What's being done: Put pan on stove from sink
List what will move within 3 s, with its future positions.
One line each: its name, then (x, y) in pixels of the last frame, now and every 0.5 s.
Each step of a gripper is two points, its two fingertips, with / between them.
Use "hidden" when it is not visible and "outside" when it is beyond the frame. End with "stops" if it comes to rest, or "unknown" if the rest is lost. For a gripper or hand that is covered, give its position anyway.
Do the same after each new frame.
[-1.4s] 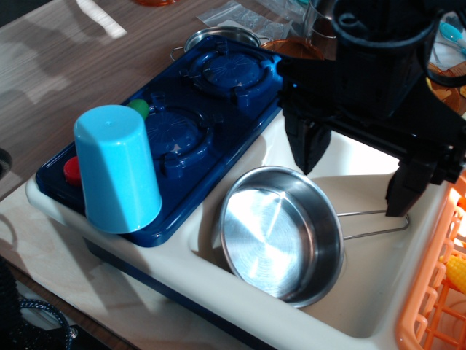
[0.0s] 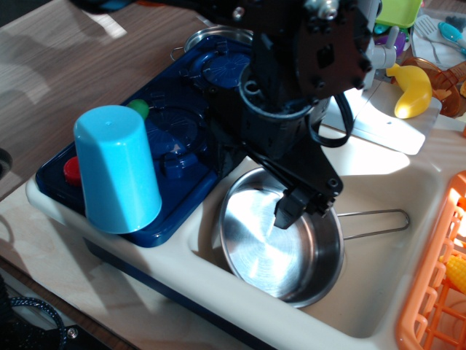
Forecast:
steel pan: (284, 236) (284, 236) (286, 237) (290, 213) (229, 152) (194, 90) (173, 56)
light blue cup: (116, 169) (116, 169) (116, 169) (116, 169) (116, 169) (104, 173) (102, 174)
black robot gripper: (221, 177)/(281, 227) (228, 183)/(263, 213) (233, 186)/(251, 202) (238, 160)/(252, 173) (183, 96)/(195, 108) (151, 35)/(162, 45) (132, 3)/(143, 12)

